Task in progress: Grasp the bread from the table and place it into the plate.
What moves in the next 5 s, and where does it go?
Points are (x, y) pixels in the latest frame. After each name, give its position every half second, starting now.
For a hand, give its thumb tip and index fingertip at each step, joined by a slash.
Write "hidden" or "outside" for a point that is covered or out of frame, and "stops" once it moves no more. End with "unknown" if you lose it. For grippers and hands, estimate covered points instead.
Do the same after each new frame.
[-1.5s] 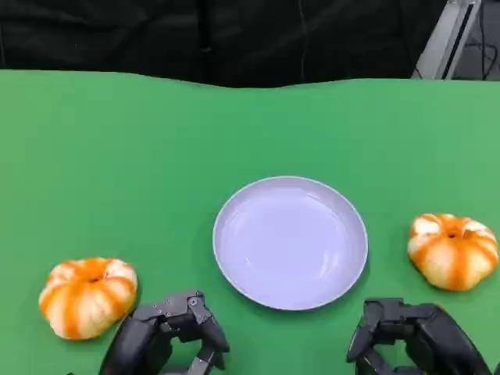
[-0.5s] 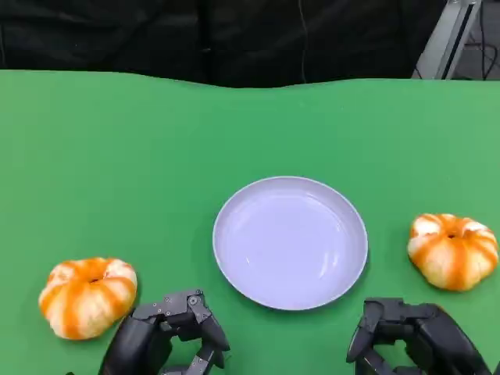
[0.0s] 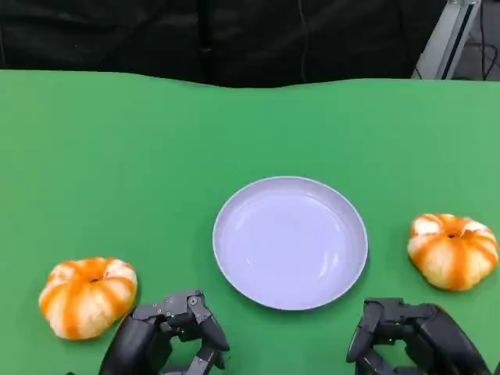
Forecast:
left robot hand: (212, 343)/(229, 349) (221, 343)/(236, 338) (229, 342)/(242, 326) (226, 336)/(235, 293) (224, 331)/(228, 260) (217, 332)/(218, 243) (209, 328)/(209, 235) (187, 319)/(184, 227) (168, 315)/(166, 228) (143, 307)/(138, 223) (116, 316)/(108, 232)

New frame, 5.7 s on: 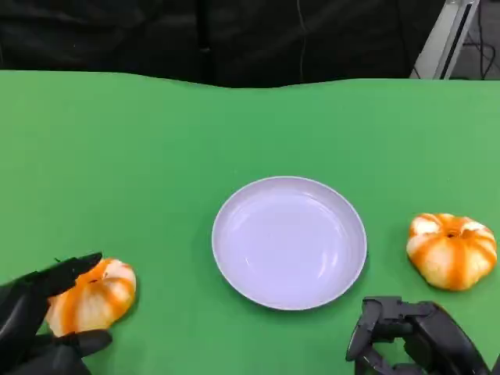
orange-striped round bread: (88, 298) (87, 295) (85, 293) (82, 292) (81, 291) (79, 289) (81, 287) (103, 274) (150, 249) (211, 232) (248, 220)
left robot hand: (112, 337)/(102, 255) (114, 334)/(104, 256) (110, 327)/(104, 256) (102, 321)/(98, 256) (99, 318)/(93, 259) (96, 317)/(87, 263) (96, 317)/(85, 268) (116, 308)/(108, 256) (162, 286)/(156, 230) (220, 271)/(218, 214) (253, 258)/(256, 202)

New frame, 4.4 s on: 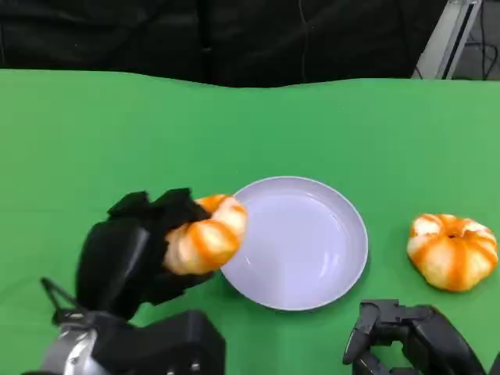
orange-striped round bread: (203, 234) (240, 223) (264, 217) (269, 219) (273, 221) (279, 225) (287, 229) stops
left robot hand: (213, 273)/(210, 216) (246, 261)/(249, 205) (267, 254)/(274, 199) (270, 256)/(278, 202) (273, 258)/(283, 206) (277, 260)/(290, 210) (283, 263)/(298, 213) stops

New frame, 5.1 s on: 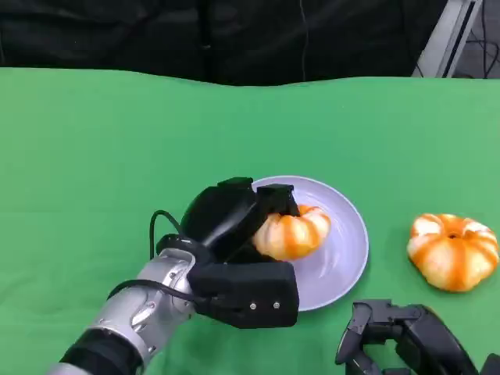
orange-striped round bread: (288, 232) (289, 236) (290, 241) (289, 242) (288, 242) stops
left robot hand: (284, 265)/(299, 216) (286, 269)/(304, 215) (289, 273)/(309, 214) (288, 275)/(308, 217) (287, 276)/(306, 219) (287, 276)/(306, 219) (288, 276)/(306, 219) (288, 275)/(304, 218) (287, 275)/(302, 216) (288, 273)/(301, 216) (288, 270)/(301, 214)

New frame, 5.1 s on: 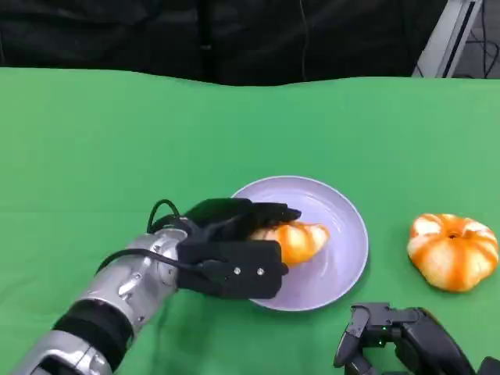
orange-striped round bread: (285, 241) (292, 257) (296, 266) stops
left robot hand: (288, 270)/(301, 213) (287, 268)/(300, 210) (281, 262)/(295, 202) (267, 252)/(284, 187) (270, 252)/(290, 180) (270, 253)/(290, 179) (265, 257)/(286, 179) (247, 277)/(267, 195) (220, 308)/(238, 222) (212, 318)/(227, 233) (212, 326)/(226, 242)

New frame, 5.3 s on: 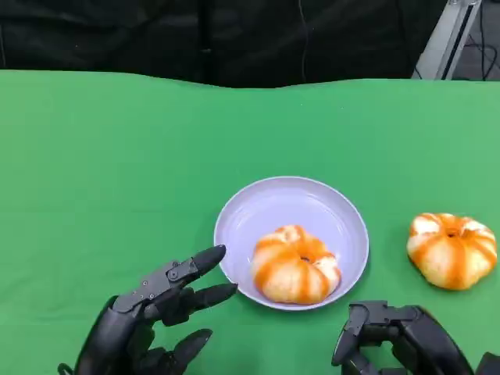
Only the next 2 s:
left robot hand: (212, 331)/(225, 247) (205, 333)/(231, 278) (198, 335)/(237, 310) (198, 335)/(236, 329) (203, 333)/(232, 339)

